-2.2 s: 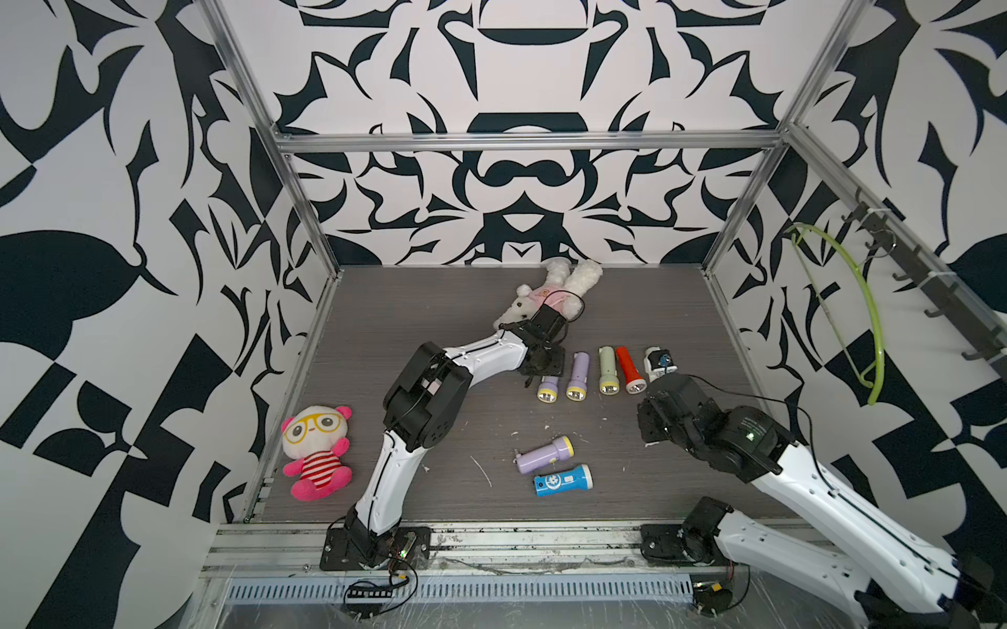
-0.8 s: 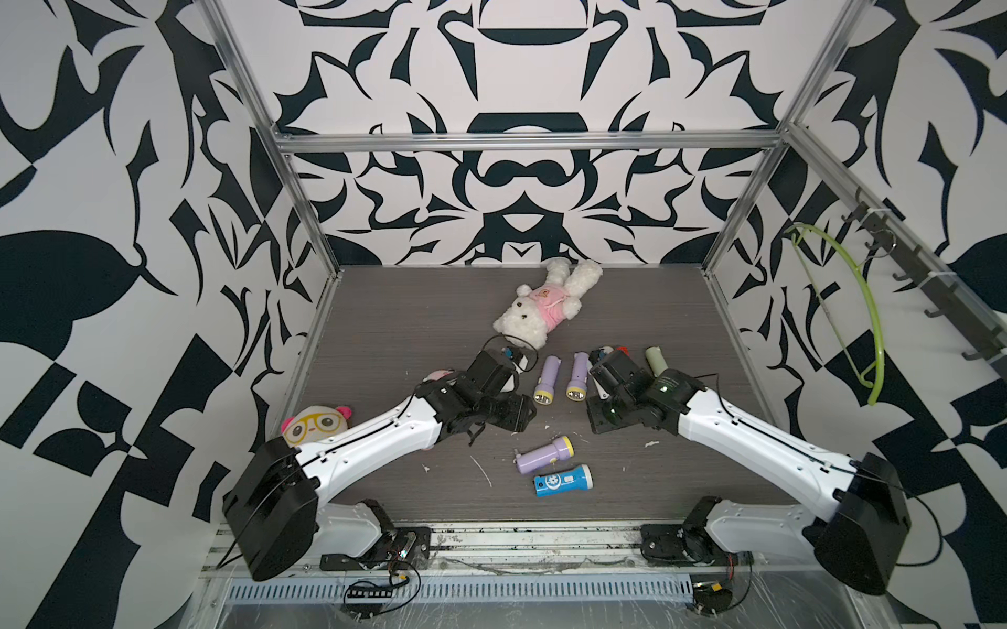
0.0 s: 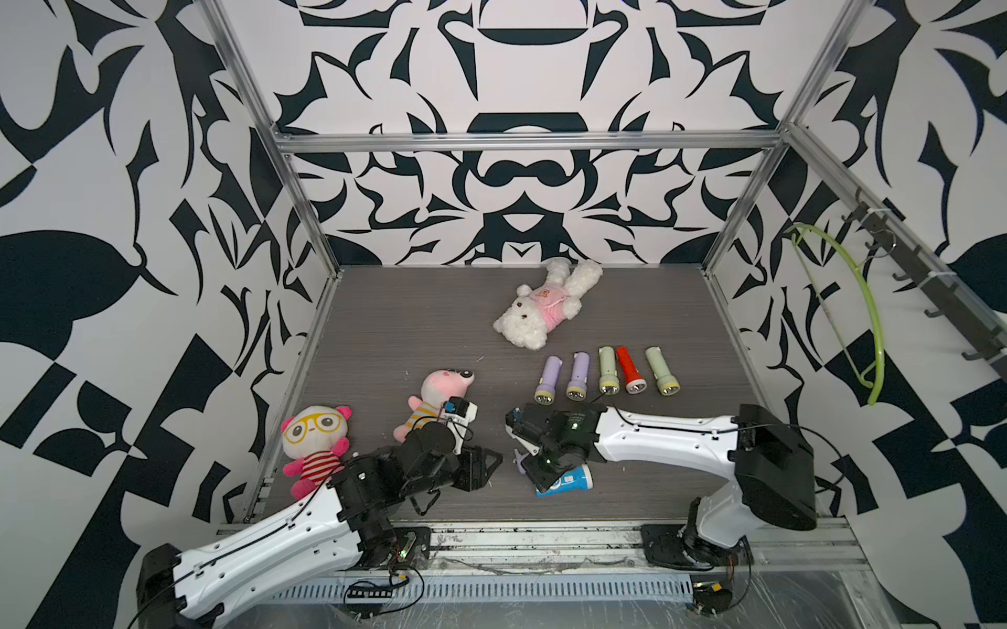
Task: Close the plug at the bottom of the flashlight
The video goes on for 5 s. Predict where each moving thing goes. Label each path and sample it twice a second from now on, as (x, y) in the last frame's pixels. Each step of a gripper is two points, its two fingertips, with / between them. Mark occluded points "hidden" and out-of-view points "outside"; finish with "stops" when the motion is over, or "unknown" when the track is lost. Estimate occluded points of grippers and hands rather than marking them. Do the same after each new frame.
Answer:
purple flashlight with yellow head: (544, 456) hidden (549, 440) (548, 439) (546, 438) (543, 437) hidden (521, 428) stops
left gripper: (499, 454)/(494, 469) (483, 456)/(478, 470) (488, 461)/(483, 475) (509, 450)/(507, 467) (522, 443)/(519, 462) (529, 440)/(525, 459) (530, 436)/(523, 455) (521, 424)/(511, 443) (527, 418)/(513, 435) (525, 418)/(509, 434) (522, 418)/(505, 432)
right gripper: (524, 467)/(532, 476) (507, 464)/(516, 475) (508, 421)/(516, 434) (549, 423)/(557, 434) (562, 431)/(570, 442) (559, 443)/(566, 454) (536, 447)/(544, 458) (547, 432)/(554, 443) (578, 425)/(584, 434) (588, 431)/(594, 441) (596, 437)/(603, 447)

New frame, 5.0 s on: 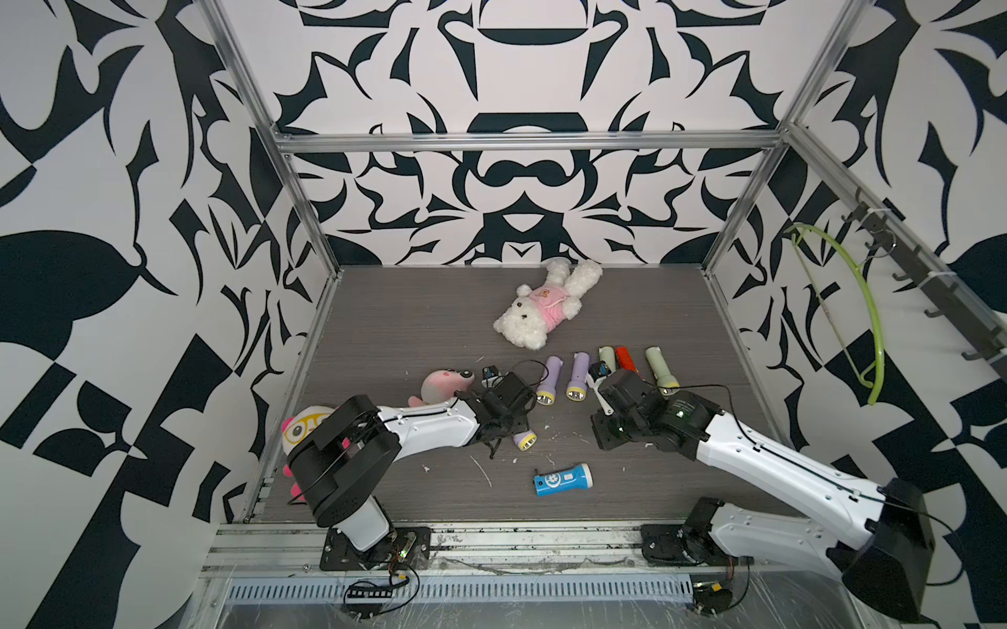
purple flashlight with yellow head: (514, 428) (511, 423) (510, 413) (509, 404) (511, 413) (517, 439) (521, 441) (522, 442) stops
left gripper: (522, 418)/(505, 432) (518, 414)/(506, 427) (514, 405)/(510, 417) (509, 397)/(514, 407) (510, 407)/(520, 418) (517, 434)/(527, 446) (519, 436)/(531, 448) (521, 438)/(534, 450) stops
right gripper: (596, 437)/(603, 447) (596, 430)/(602, 441) (594, 416)/(601, 427) (592, 403)/(600, 414) (580, 391)/(586, 399) (557, 380)/(560, 385) (542, 402)/(546, 408) (540, 420)/(545, 426) (541, 431)/(546, 436) stops

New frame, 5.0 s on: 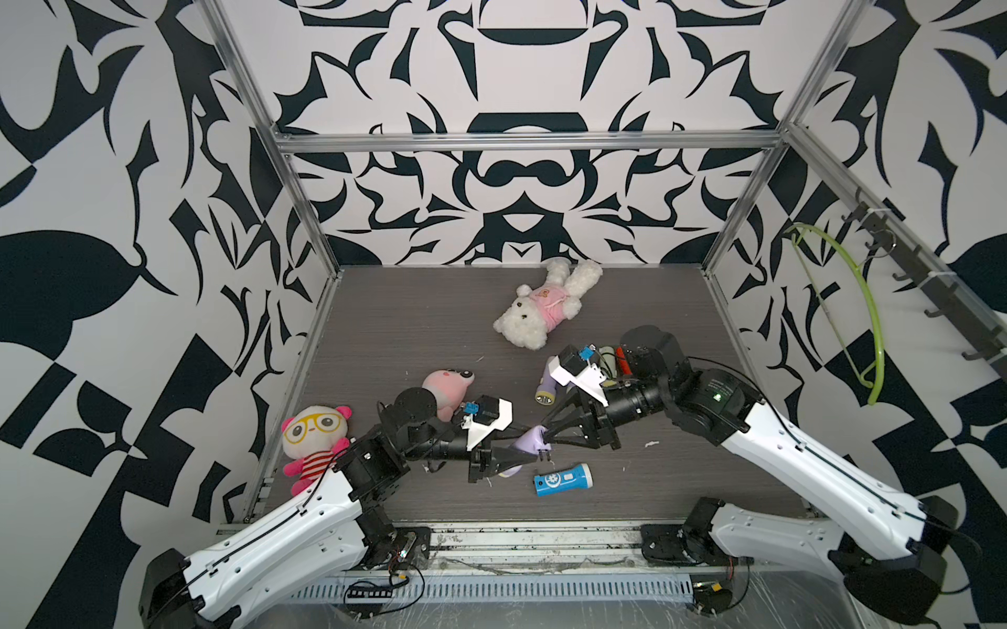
purple flashlight with yellow head: (524, 450) (524, 451) (526, 453) (526, 455) (528, 452) (535, 413) (518, 397) (510, 391) stops
left gripper: (524, 443)/(537, 458) (524, 445)/(537, 459) (526, 447)/(537, 461) (526, 449)/(537, 463) (528, 444)/(540, 457) (535, 405)/(548, 416) (511, 390)/(529, 396) (503, 387)/(523, 391) (507, 386)/(527, 387) stops
right gripper: (543, 436)/(548, 440) (543, 439)/(548, 444) (543, 440)/(548, 445) (541, 438)/(546, 443) (539, 422)/(544, 428) (559, 387)/(565, 398) (592, 402)/(599, 413) (606, 412)/(612, 423) stops

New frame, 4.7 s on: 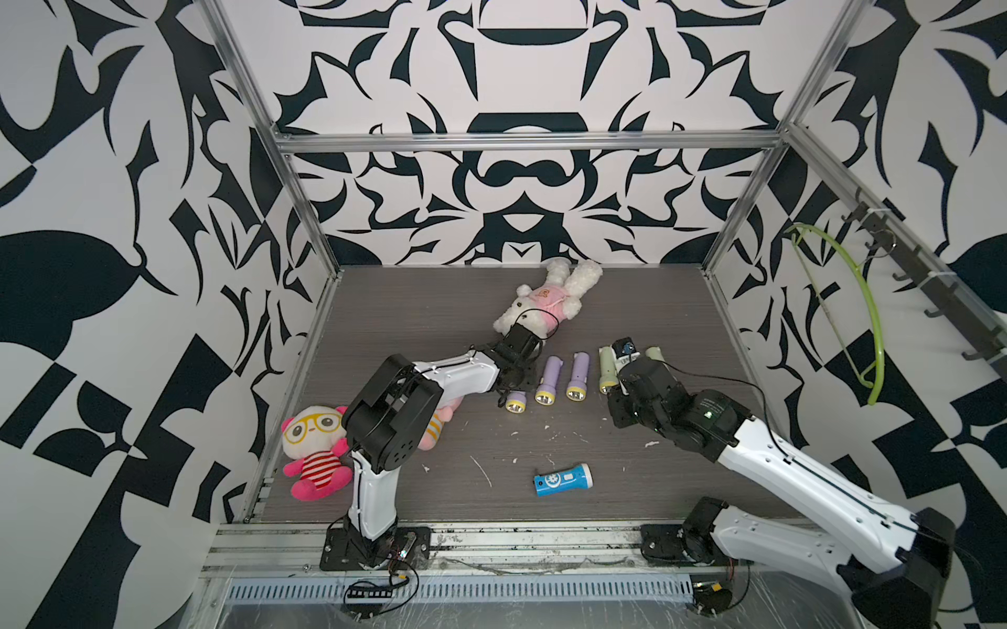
blue flashlight: (562, 480) (562, 480) (562, 480) (562, 480) (562, 480) (563, 473) (567, 461) (570, 454) (570, 454) (565, 457) (552, 462)
left gripper: (510, 385)/(530, 387) (507, 384)/(532, 385) (517, 378)/(533, 384) (504, 372)/(506, 387) (497, 376)/(492, 393) (496, 379)/(491, 396) (498, 386)/(493, 402) (508, 397)/(504, 411) (527, 418)/(528, 432) (541, 436)/(544, 451) (546, 436)/(543, 455)
right gripper: (610, 415)/(617, 425) (609, 415)/(615, 425) (597, 445)/(605, 456) (566, 508)/(574, 518) (547, 517)/(555, 526) (541, 490)/(550, 500) (540, 459)/(549, 471) (563, 438)/(572, 449) (588, 441)/(596, 451) (588, 457)/(594, 467) (562, 472)/(570, 483)

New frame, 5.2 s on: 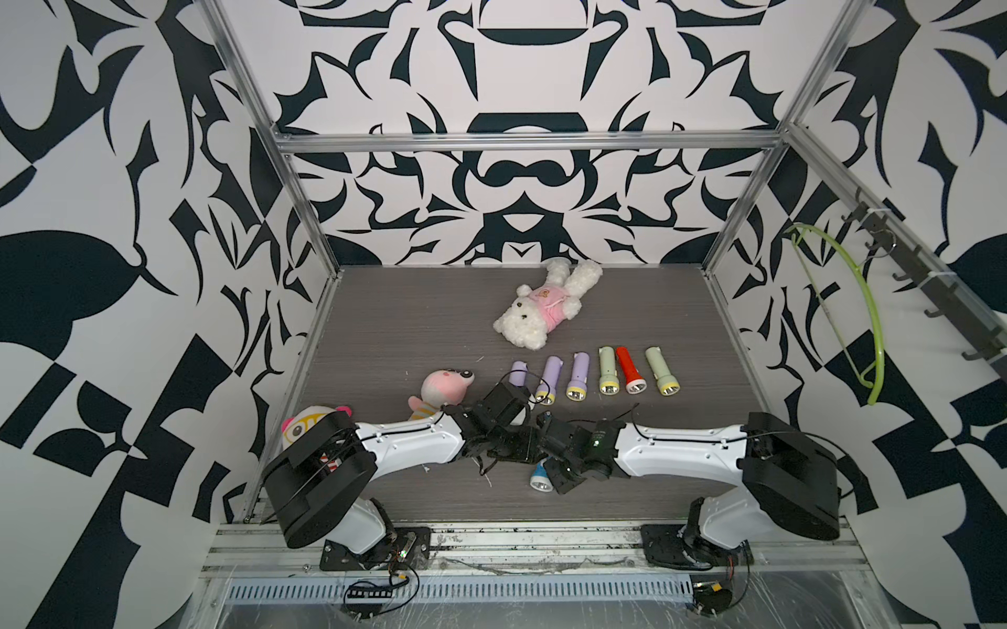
blue flashlight: (548, 464) (548, 464) (549, 464) (549, 464) (548, 464) (543, 462) (538, 442) (540, 425) (535, 437) (534, 442) (533, 447)
left gripper: (548, 436)/(543, 456) (565, 429)/(551, 445) (563, 442)/(544, 451) (562, 450)/(541, 451) (562, 456)/(540, 453) (559, 459)/(537, 451) (535, 431)/(555, 442) (538, 414)/(555, 423) (538, 430)/(553, 442) (536, 436)/(552, 448) (535, 441)/(551, 453)
right gripper: (552, 478)/(560, 489) (563, 454)/(573, 467) (598, 436)/(606, 450) (601, 439)/(609, 451) (604, 437)/(610, 450) (606, 436)/(612, 448) (604, 429)/(610, 442) (579, 399)/(585, 406) (564, 408)/(569, 414) (559, 424)/(563, 428) (554, 437)/(558, 440)

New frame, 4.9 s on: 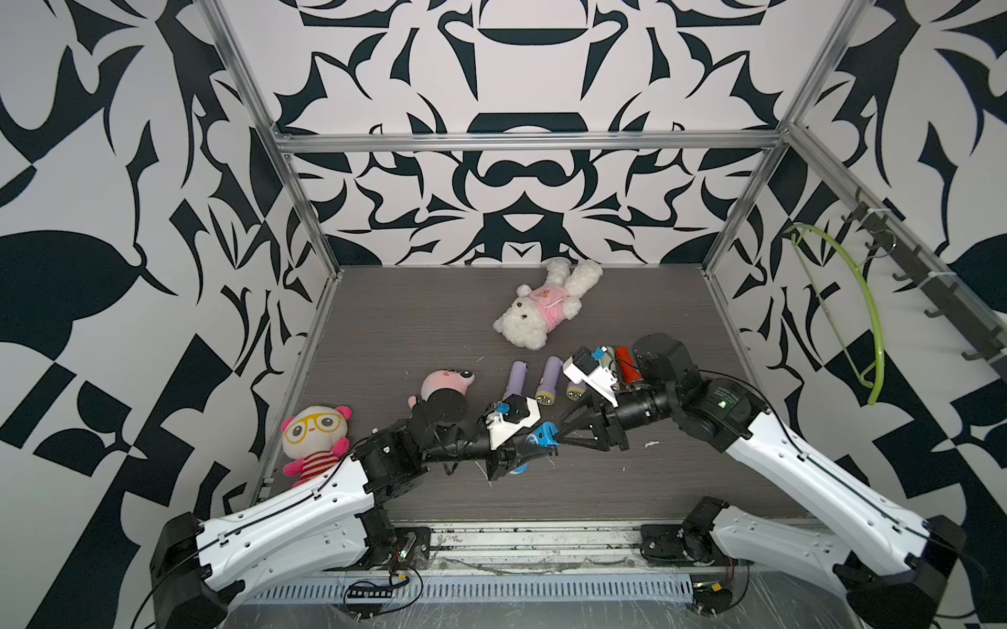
blue flashlight: (533, 447) (533, 449) (533, 451) (532, 453) (529, 438) (523, 410) (513, 397) (501, 389) (494, 385) stops
left gripper: (535, 440)/(551, 453) (534, 442)/(550, 454) (534, 443)/(549, 456) (533, 445)/(548, 457) (529, 429)/(544, 439) (522, 399)/(538, 409) (509, 386)/(527, 394) (494, 378)/(515, 383) (486, 375)/(508, 378) (486, 367)/(510, 370) (490, 355)/(518, 358)
right gripper: (554, 437)/(559, 440) (553, 436)/(557, 440) (551, 435)/(556, 439) (549, 432)/(554, 437) (555, 415)/(561, 421) (569, 389)/(575, 396) (587, 396)/(594, 405) (607, 411)/(614, 423) (606, 414)/(614, 426) (602, 411)/(610, 424) (599, 408)/(607, 421)

